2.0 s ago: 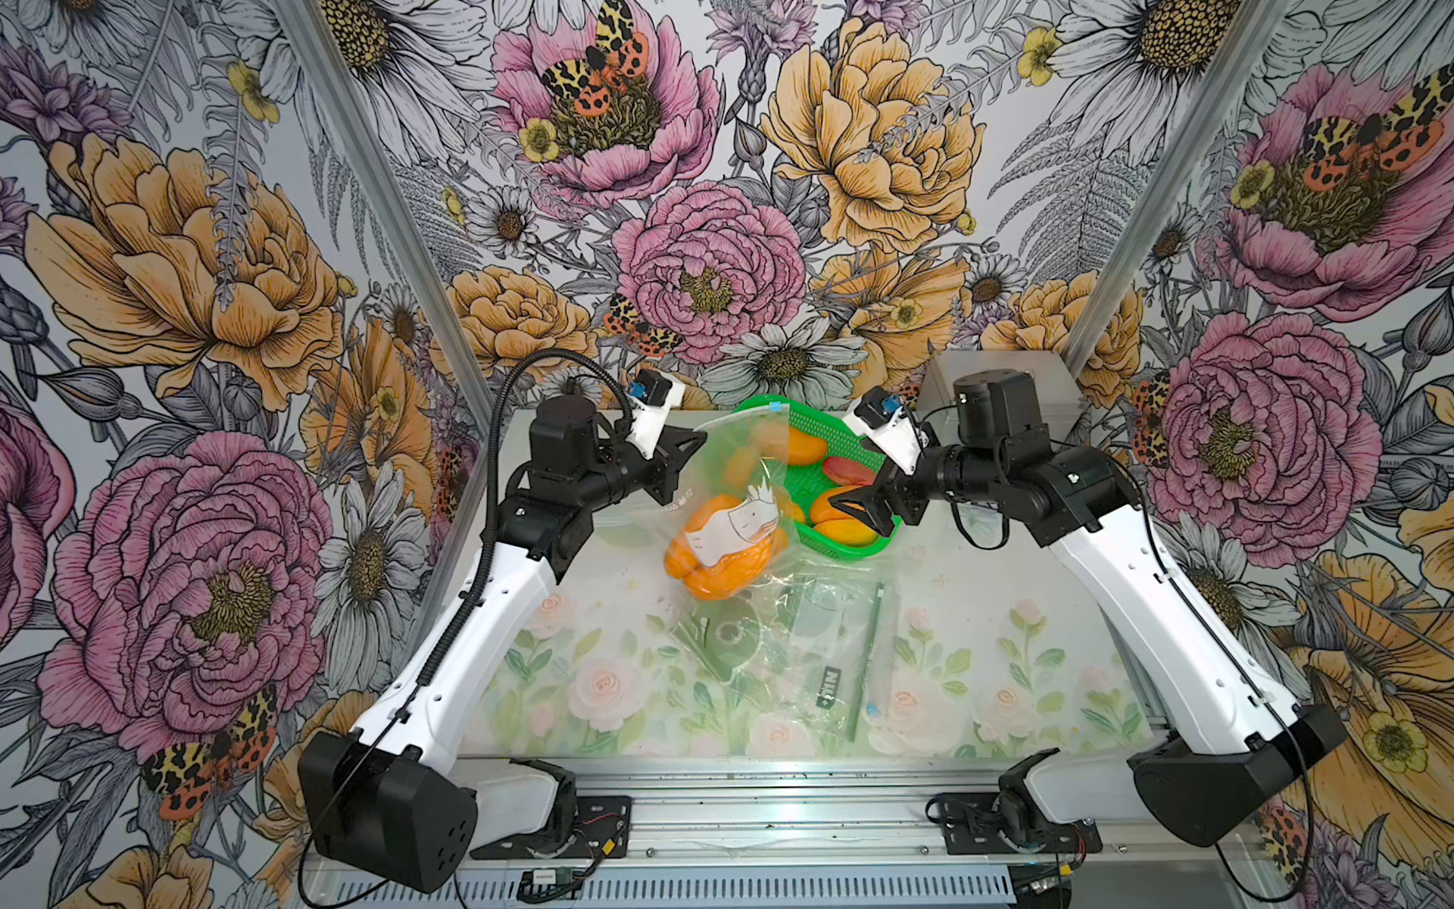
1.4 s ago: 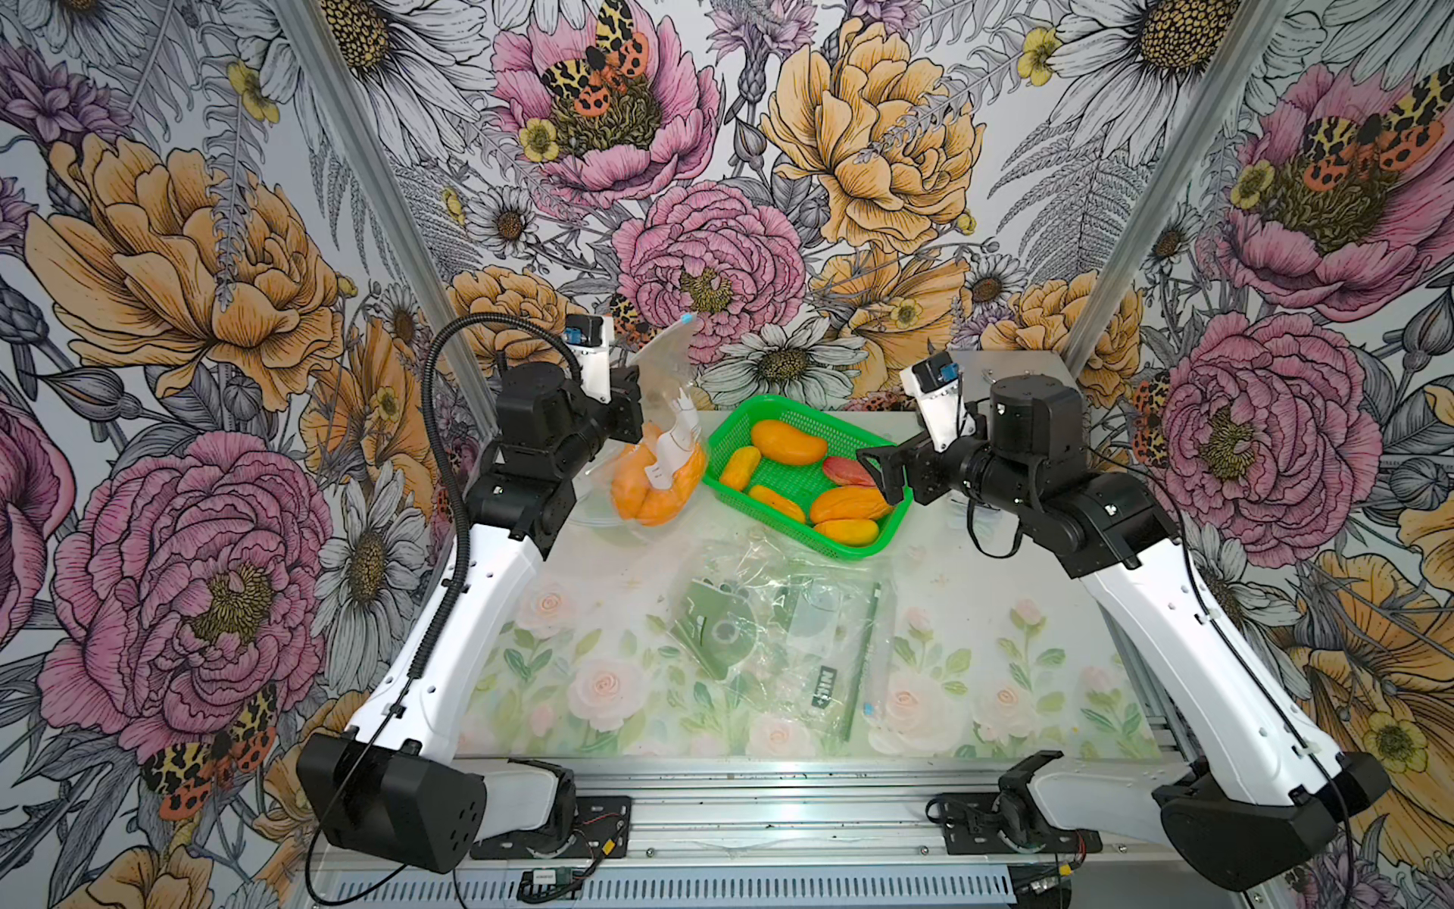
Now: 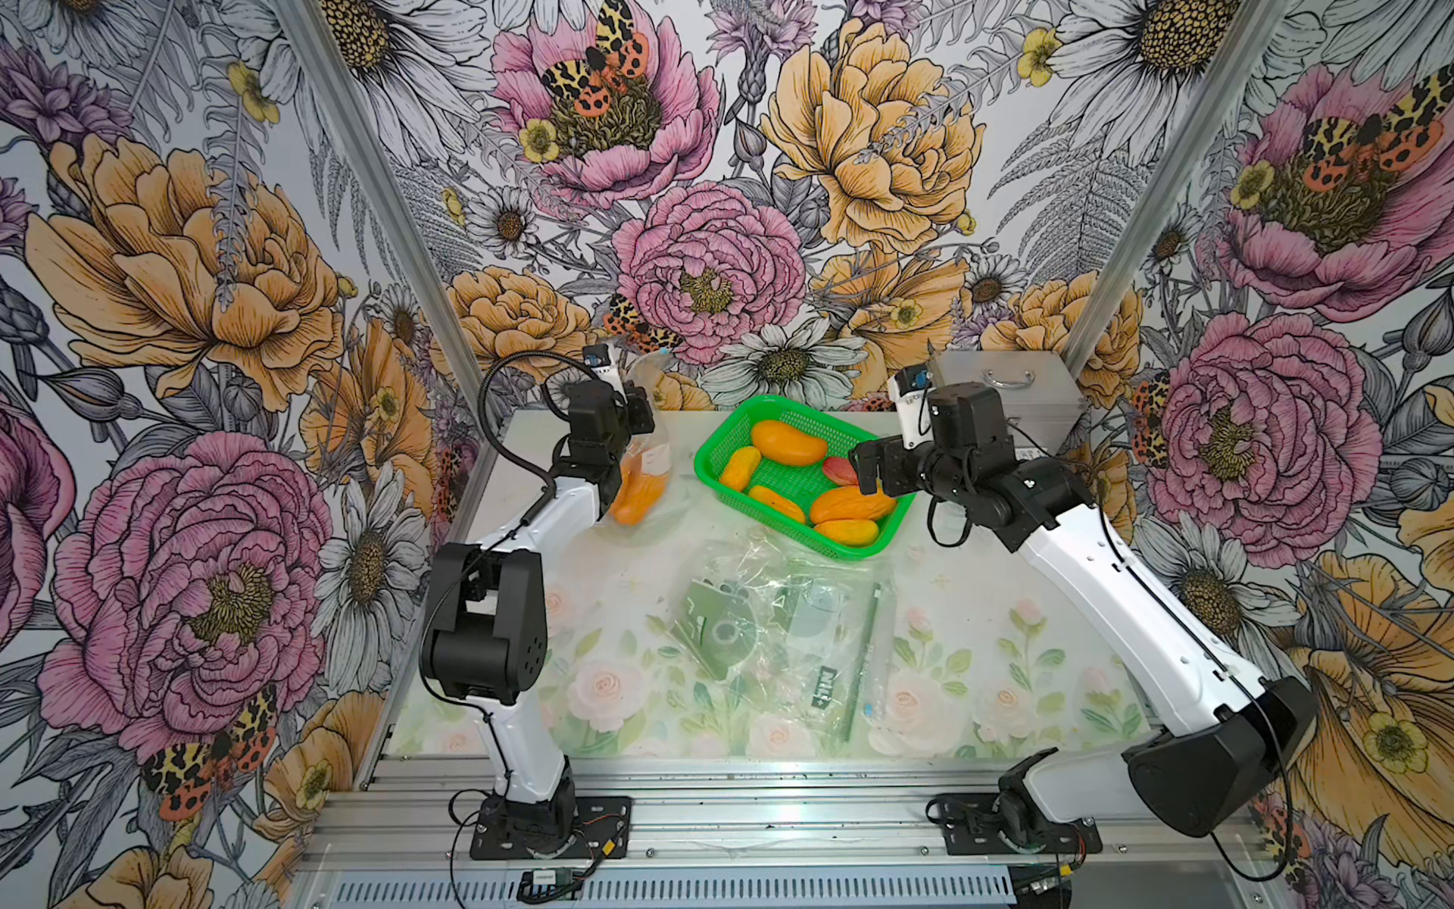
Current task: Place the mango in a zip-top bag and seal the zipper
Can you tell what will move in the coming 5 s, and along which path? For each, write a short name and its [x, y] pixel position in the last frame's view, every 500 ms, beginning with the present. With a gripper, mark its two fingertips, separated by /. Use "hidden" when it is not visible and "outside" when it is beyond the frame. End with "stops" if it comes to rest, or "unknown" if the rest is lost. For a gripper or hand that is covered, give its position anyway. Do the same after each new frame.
clear zip-top bag with green print: [779, 636] [779, 636] [779, 636] [779, 636] [777, 635] [759, 627] [722, 617] [710, 611] stops
robot's left gripper: [631, 383]/[631, 383] [619, 393]/[664, 387] [565, 399]/[624, 386] [657, 517]/[713, 517] [745, 601]/[783, 614] [725, 602]/[751, 607] [706, 575]/[729, 575] [742, 616]/[787, 650] [753, 623]/[790, 652] [753, 592]/[753, 592] [729, 566]/[730, 566]
robot's right gripper: [850, 454]/[910, 441] [849, 454]/[910, 442] [879, 494]/[940, 499] [889, 598]/[926, 610] [869, 621]/[895, 635] [847, 594]/[847, 594] [780, 599]/[793, 600] [777, 585]/[780, 585] [772, 586]/[778, 587] [784, 563]/[803, 566] [812, 590]/[826, 598]

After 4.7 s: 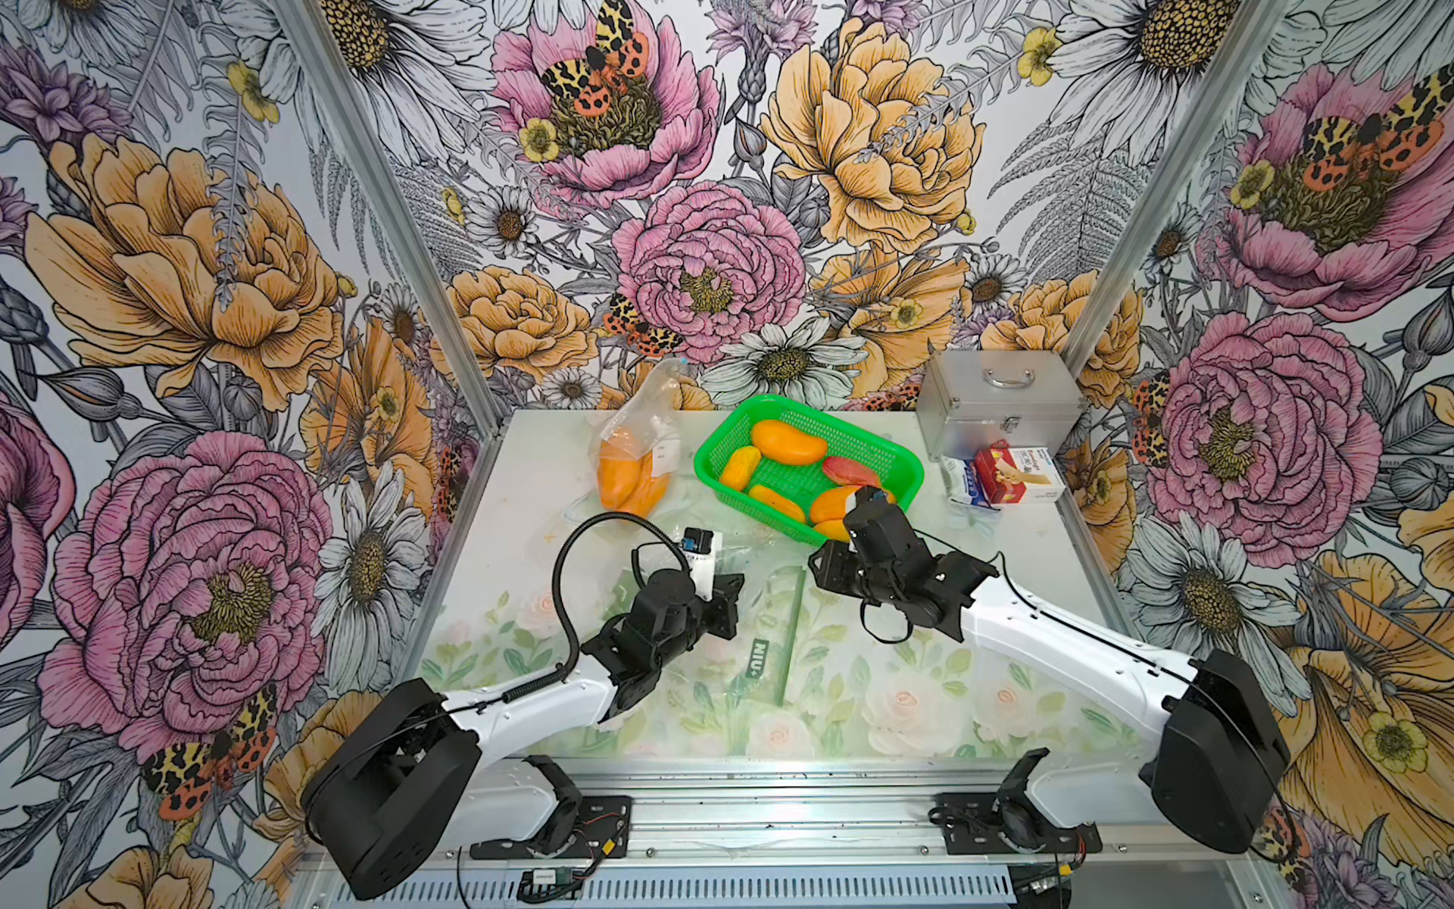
robot's left gripper: [742, 579]/[742, 579] [719, 566]/[720, 566] [721, 566]/[721, 566] [722, 564]/[722, 564] [723, 567]/[723, 567] [721, 564]/[721, 564] [716, 573]/[716, 573] [714, 573]/[714, 573] [714, 573]/[715, 573] [707, 582]/[716, 561] [681, 535]/[714, 524]
robot's right gripper: [810, 561]/[831, 566] [788, 577]/[801, 585] [749, 582]/[761, 590] [734, 579]/[747, 586] [727, 569]/[740, 578] [726, 562]/[738, 573] [728, 558]/[736, 565] [725, 546]/[738, 557] [715, 545]/[728, 558] stops

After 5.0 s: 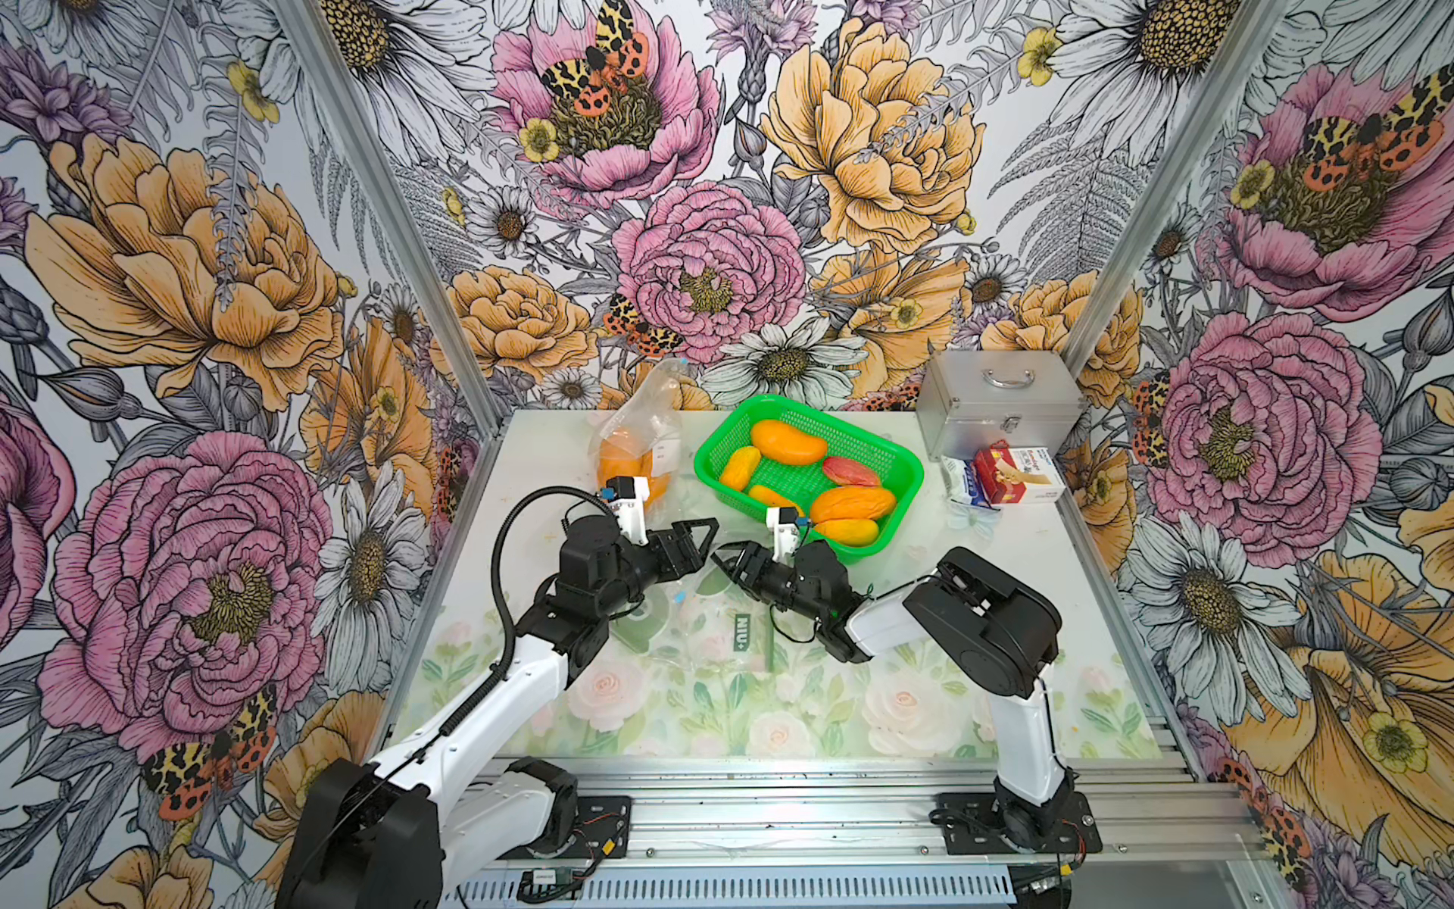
robot's left gripper: [680, 533]/[715, 524] [685, 547]/[722, 557] [693, 548]/[717, 556] [699, 548]/[699, 549] [696, 536]/[696, 536] [685, 526]/[685, 526] [675, 523]/[675, 523] [679, 525]/[680, 525] [711, 534]/[711, 534] [720, 527]/[720, 527] [695, 514]/[695, 514]
robot's right gripper: [708, 548]/[721, 561] [708, 548]/[721, 560] [708, 549]/[722, 562] [708, 548]/[722, 561] [705, 542]/[714, 550] [706, 539]/[706, 539] [731, 570]/[731, 570] [777, 605]/[791, 607] [752, 551]/[752, 551] [712, 535]/[712, 535] [716, 555]/[743, 560]

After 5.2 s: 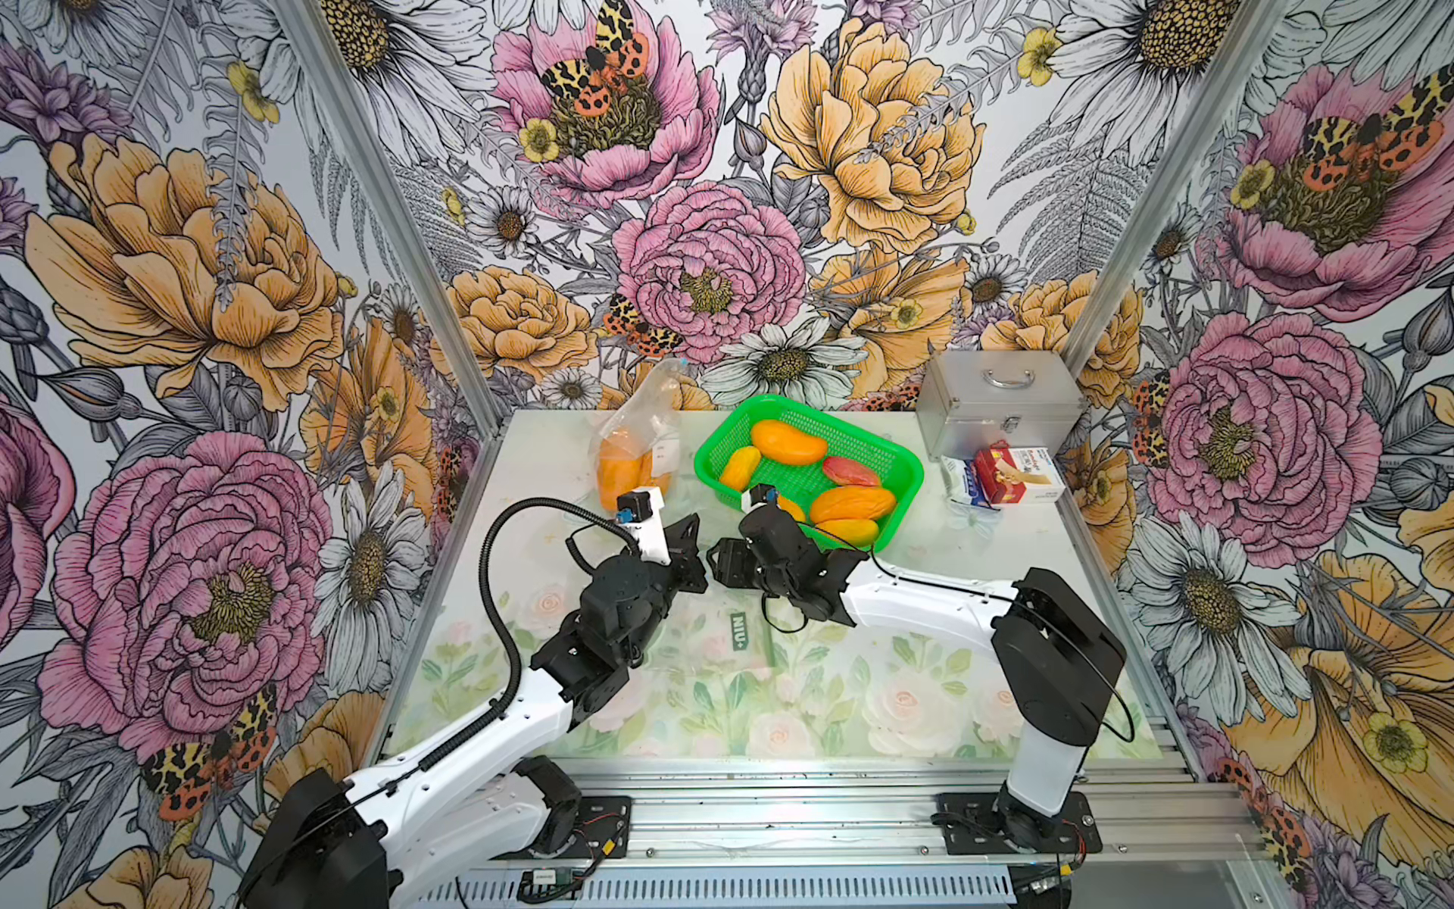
long orange mango: [852, 504] [852, 504] [852, 504] [852, 505] [855, 506] [857, 504] [860, 488] [842, 471] [783, 540] [748, 567] [744, 545]
robot's left gripper: [696, 517]/[696, 517] [698, 527]/[698, 527] [699, 528]/[699, 528] [704, 528]/[704, 528] [705, 531]/[705, 531] [706, 530]/[706, 530] [708, 531]/[708, 531] [711, 528]/[711, 528] [714, 521]/[714, 521] [729, 530]/[729, 530] [739, 544]/[739, 544]
robot's right gripper: [709, 554]/[738, 557] [714, 527]/[742, 527] [820, 452]/[857, 458] [818, 493]/[868, 508] [824, 489]/[870, 510] [821, 489]/[864, 510] [833, 489]/[858, 500] [825, 474]/[850, 481] [749, 586]/[770, 585] [727, 594]/[749, 595] [734, 550]/[756, 560]

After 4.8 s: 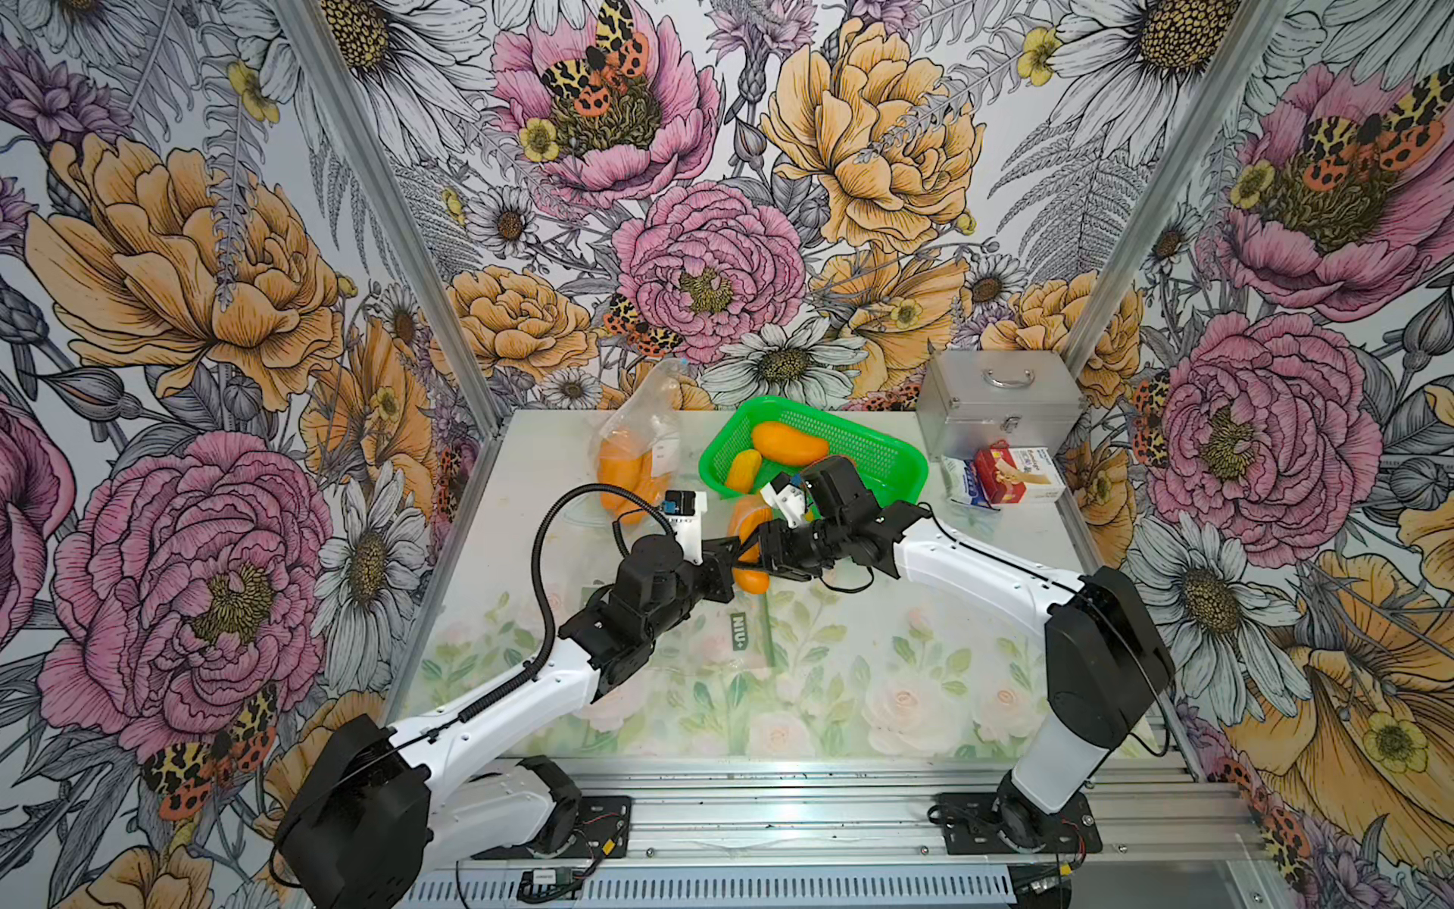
long orange mango: [750, 545] [735, 545] [715, 565] stops
yellow-orange mango: hidden hidden hidden [850, 527] [848, 527] [849, 527] [846, 522] [849, 506] [818, 514] [751, 542] [742, 551]
robot's left gripper: [739, 541]/[739, 541] [736, 542]/[736, 542] [706, 523]/[706, 523] [706, 523]/[706, 523] [706, 523]/[706, 523] [707, 524]/[707, 524] [708, 525]/[709, 525] [710, 526]/[711, 526] [715, 531]/[715, 531] stops
robot's right gripper: [732, 562]/[753, 569] [727, 533]/[765, 552] [737, 529]/[773, 540] [808, 497]/[850, 505] [820, 522]/[863, 529] [819, 528]/[862, 536] [825, 513]/[859, 522] [839, 499]/[859, 505] [795, 515]/[815, 519] [731, 531]/[750, 534] [721, 534]/[756, 541]

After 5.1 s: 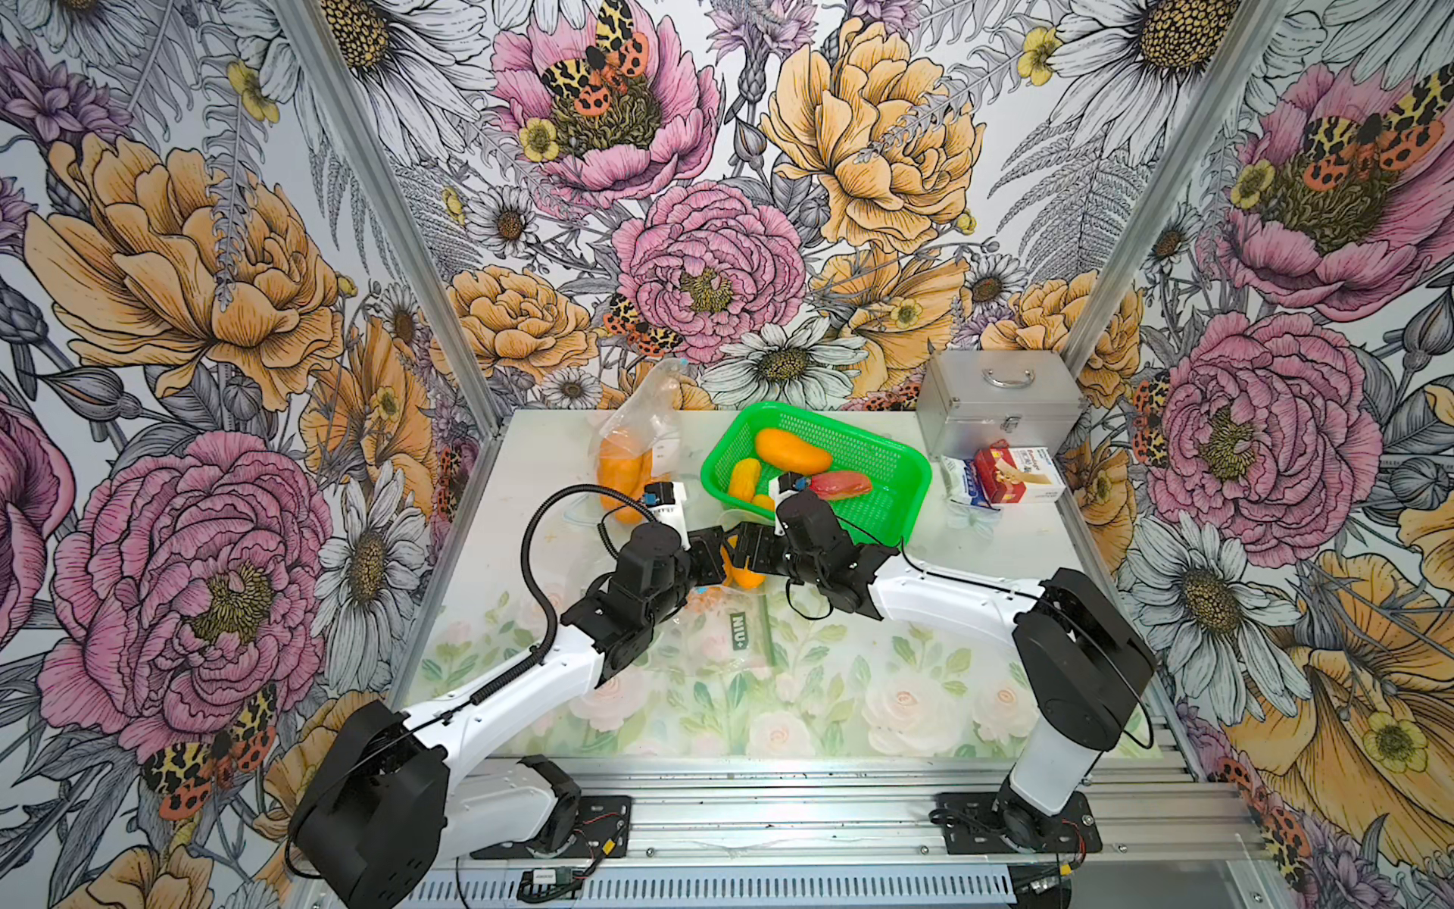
yellow-orange mango: [784, 511] [784, 511] [784, 511] [784, 511] [784, 511] [784, 511] [790, 513] [804, 517] [818, 494] [791, 522] [743, 566]
robot's right gripper: [723, 537]/[762, 544] [766, 476]/[810, 483] [802, 476]/[834, 474] [794, 498]/[823, 492] [776, 500]/[807, 489] [773, 507]/[806, 492] [768, 517]/[800, 502] [785, 527]/[815, 512] [799, 503]/[814, 497] [779, 500]/[796, 497] [722, 561]/[738, 559]

